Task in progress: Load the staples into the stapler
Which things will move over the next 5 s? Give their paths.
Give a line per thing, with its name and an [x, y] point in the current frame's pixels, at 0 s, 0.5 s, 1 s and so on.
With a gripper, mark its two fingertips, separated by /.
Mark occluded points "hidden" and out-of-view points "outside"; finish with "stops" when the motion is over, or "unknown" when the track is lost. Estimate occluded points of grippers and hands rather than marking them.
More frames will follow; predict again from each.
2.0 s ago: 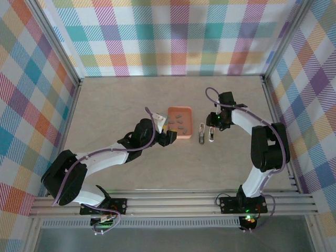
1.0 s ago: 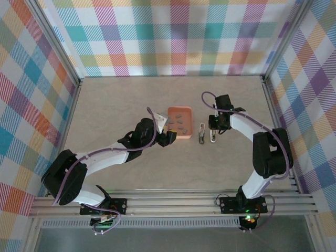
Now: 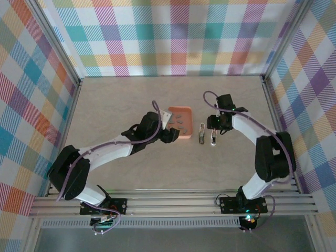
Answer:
pink plastic tray: [180, 122] [180, 122] [180, 122] [180, 123] [177, 131] [171, 139] stops
grey staple strip: [180, 122] hidden hidden hidden hidden [171, 140] [170, 140] hidden [170, 140] stops
grey staple strip: [181, 128] hidden hidden hidden hidden [170, 146] stops
robot's left gripper: [167, 125]/[178, 131] [176, 121]/[184, 125] [181, 126]/[187, 129] [176, 130]/[181, 133] [169, 140]/[173, 142] [161, 151]/[166, 153] [141, 139]/[152, 140] [127, 146]/[139, 142] [124, 145]/[137, 140] stops
robot's right gripper: [210, 125]/[220, 125] [211, 123]/[220, 125] [209, 128]/[219, 130] [209, 129]/[218, 131] [207, 130]/[216, 132] [197, 136]/[206, 136] [178, 132]/[187, 129] [168, 139]/[175, 135] [165, 139]/[171, 134] stops

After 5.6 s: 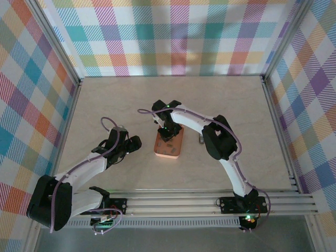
robot's left gripper: [124, 146]/[137, 141] [125, 147]/[137, 141] [127, 143]/[139, 138] [137, 128]/[150, 127] [154, 124]/[165, 126] [167, 127]/[175, 134] stops
robot's right gripper: [167, 140]/[171, 137] [168, 139]/[170, 138] [169, 138]/[171, 137] [175, 130]/[177, 129] [197, 129]/[199, 129] [200, 131]/[202, 131] [200, 133]/[202, 133] [200, 135]/[202, 135] stops

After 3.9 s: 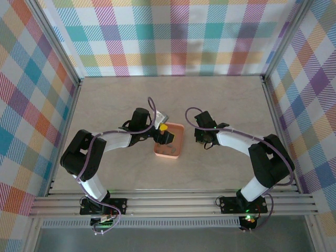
robot's left gripper: [168, 128]/[175, 136] [168, 128]/[176, 137] [168, 128]/[175, 137] [168, 128]/[175, 137] [168, 128]/[175, 137] [168, 128]/[175, 137] [167, 128]/[175, 137] [167, 128]/[175, 137] [165, 128]/[174, 136] [151, 134]/[163, 135] [134, 147]/[147, 141]
robot's right gripper: [200, 135]/[203, 135] [201, 136]/[203, 136] [201, 136]/[203, 136] [201, 136]/[203, 136] [200, 136]/[204, 137] [203, 131]/[206, 131] [202, 136]/[205, 136] [202, 136]/[205, 137] [203, 134]/[206, 135] [184, 130]/[189, 129] [171, 140]/[175, 137]

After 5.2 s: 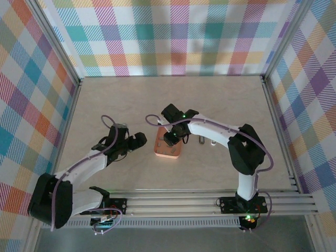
grey staple strip: [170, 146] hidden hidden hidden hidden hidden hidden hidden hidden hidden [207, 165]
robot's left gripper: [130, 146]/[143, 139] [125, 147]/[138, 140] [126, 148]/[139, 141] [126, 149]/[139, 142] [127, 150]/[140, 142] [127, 150]/[140, 142] [127, 150]/[140, 142] [133, 146]/[146, 140] [148, 138]/[161, 137] [157, 138]/[170, 139] [157, 137]/[170, 138]
robot's right gripper: [169, 142]/[173, 138] [166, 146]/[170, 141] [166, 146]/[170, 141] [167, 145]/[169, 142] [167, 145]/[170, 141] [168, 146]/[172, 143] [169, 145]/[171, 143] [168, 138]/[170, 137] [190, 133]/[193, 133] [202, 156]/[204, 156] [204, 163]/[207, 163]

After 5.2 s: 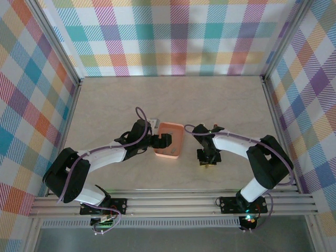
robot's left gripper: [157, 137]/[170, 139] [157, 137]/[170, 138] [156, 137]/[170, 138] [156, 137]/[170, 138] [156, 137]/[170, 138] [162, 133]/[174, 136] [164, 133]/[177, 136] stops
robot's right gripper: [204, 164]/[208, 164] [202, 160]/[207, 160] [203, 163]/[208, 163] [204, 164]/[208, 164] [205, 163]/[208, 163] [211, 140]/[214, 140] [214, 138]/[216, 138] [214, 134]/[216, 135] stops

